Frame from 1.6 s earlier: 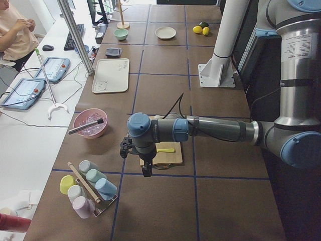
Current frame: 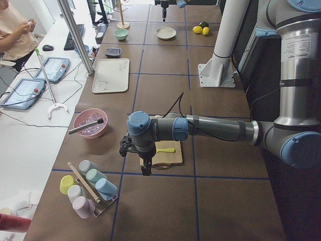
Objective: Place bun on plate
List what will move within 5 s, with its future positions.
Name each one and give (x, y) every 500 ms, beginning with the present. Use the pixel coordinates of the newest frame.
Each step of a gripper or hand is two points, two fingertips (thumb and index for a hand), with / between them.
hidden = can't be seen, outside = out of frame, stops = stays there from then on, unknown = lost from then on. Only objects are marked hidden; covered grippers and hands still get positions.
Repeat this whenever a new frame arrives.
cream round plate: (166, 33) (166, 33) (165, 33) (163, 35) (160, 41) (154, 53) (155, 62) (157, 70) (157, 73) stops
hand on the left: (29, 22)/(33, 24) (30, 22)/(34, 24) (32, 22)/(35, 24) (36, 33)/(39, 34) (39, 41)/(42, 42) stops
hand on the right: (31, 21)/(33, 21) (31, 21)/(34, 21) (32, 21)/(35, 21) (38, 30)/(42, 28) (43, 35)/(47, 33) stops
robot's left gripper: (149, 173)/(153, 156) (150, 173)/(153, 156) (150, 174)/(153, 156) (150, 174)/(153, 157) (150, 175)/(153, 157) (150, 175)/(154, 158) (150, 175)/(154, 157) (150, 174)/(154, 157) (150, 173)/(153, 156) (148, 169)/(152, 152) (144, 167)/(149, 150)
robot's right gripper: (165, 21)/(164, 17) (166, 27)/(165, 23) (167, 28)/(166, 26) (165, 28)/(165, 28) (157, 33)/(157, 33) (152, 47)/(152, 47) (157, 60)/(157, 60) (158, 66)/(158, 65) (155, 56)/(155, 52) (153, 31)/(151, 25) (158, 12)/(154, 7)

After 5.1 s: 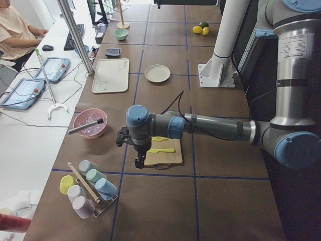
small white bun: hidden hidden hidden (159, 119) (159, 119) (159, 119) (159, 119) (157, 111) (154, 95) (156, 81) (160, 73)
robot's left gripper: (143, 166)/(148, 150) (136, 161)/(143, 146) (134, 151)/(143, 137) (146, 126)/(152, 114) (156, 119)/(160, 109) (158, 123)/(162, 113) (159, 124)/(162, 115) (158, 120)/(159, 118) (153, 103)/(154, 101) (157, 79)/(157, 77) (161, 75)/(161, 73)
robot's right gripper: (160, 9)/(156, 4) (169, 0)/outside (167, 1)/outside stops

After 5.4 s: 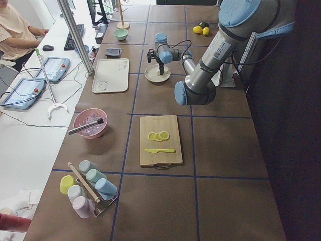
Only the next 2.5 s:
hand on the left: (40, 41)/(43, 42) (40, 41)/(43, 42) (41, 39)/(44, 39) (42, 35)/(45, 35) stops
robot's left gripper: (162, 75)/(162, 70) (158, 77)/(158, 68) (143, 100)/(149, 90) (130, 144)/(137, 129) (142, 172)/(146, 154) (143, 183)/(146, 165)

